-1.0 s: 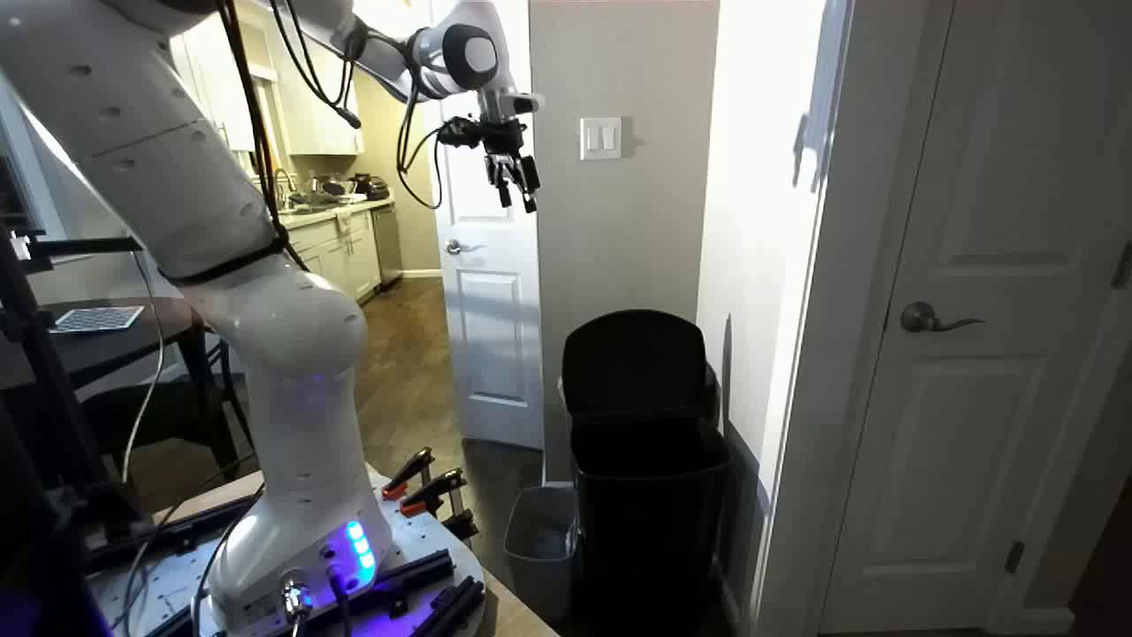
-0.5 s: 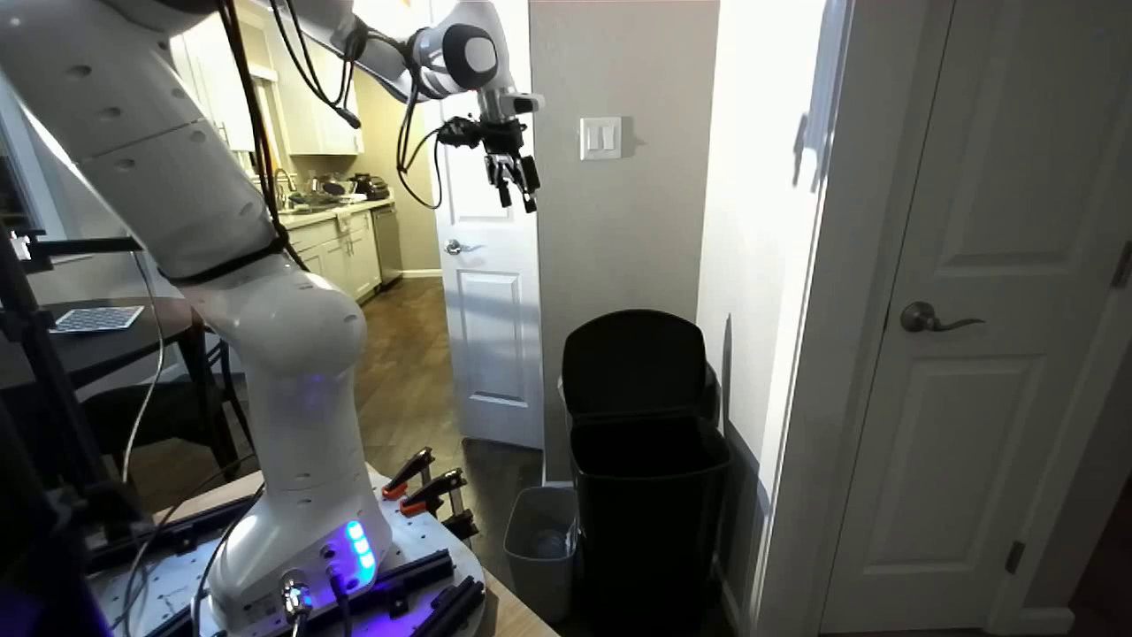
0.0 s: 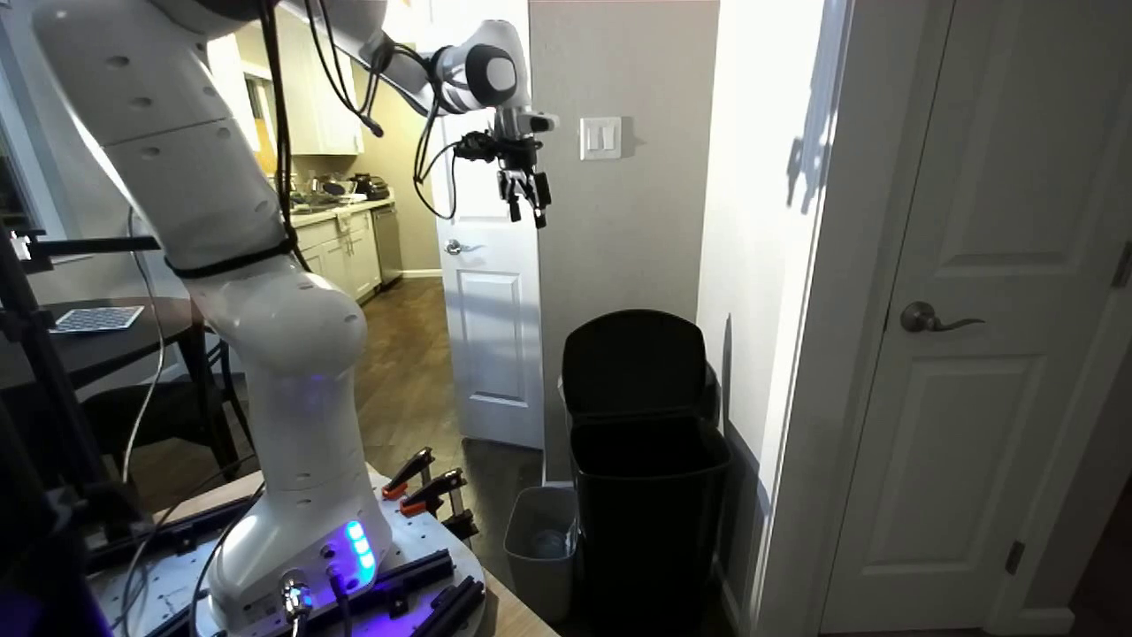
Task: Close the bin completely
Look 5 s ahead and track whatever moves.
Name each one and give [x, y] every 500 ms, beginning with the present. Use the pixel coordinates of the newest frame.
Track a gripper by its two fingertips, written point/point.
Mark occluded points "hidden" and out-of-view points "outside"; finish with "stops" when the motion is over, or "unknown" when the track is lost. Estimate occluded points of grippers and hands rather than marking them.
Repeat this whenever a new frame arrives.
gripper: [540, 228]/[518, 222] [563, 245]/[540, 238] [575, 257]/[552, 248] [584, 278]/[562, 265] [585, 279]/[564, 265] [586, 279]/[564, 266] [602, 294]/[582, 281] [613, 313]/[594, 299] [617, 322]/[600, 308] [633, 329]/[617, 318] [650, 323]/[635, 319]

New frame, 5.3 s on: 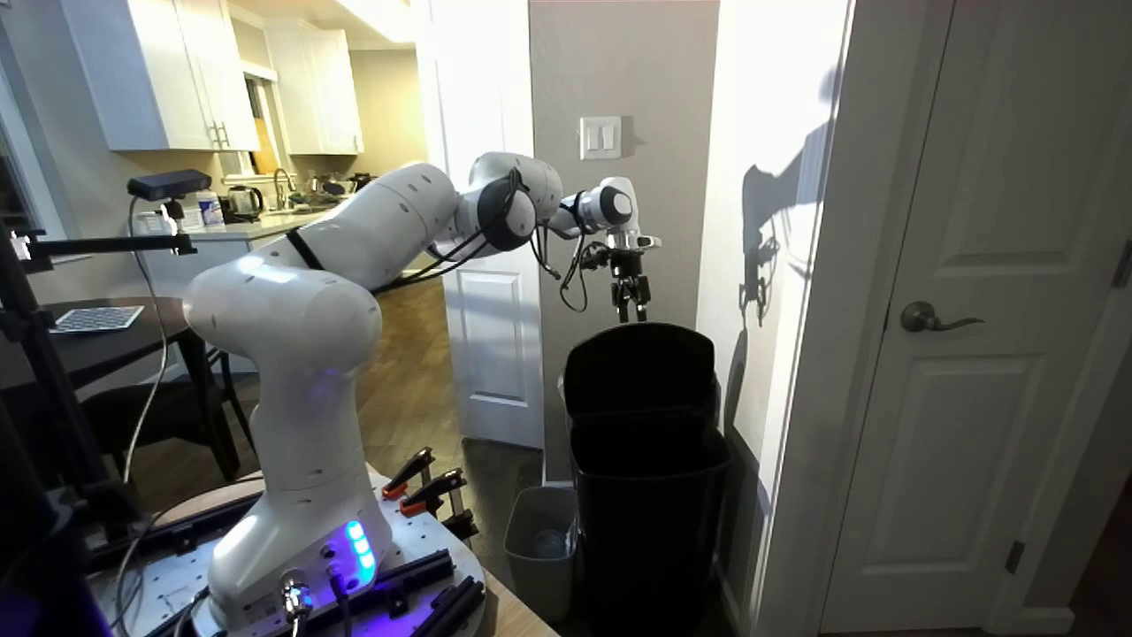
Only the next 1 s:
black bin lid: [639, 372] [649, 444] [649, 444]
gripper: [642, 322]/[626, 323] [612, 322]/[592, 332] [609, 322]/[586, 332]

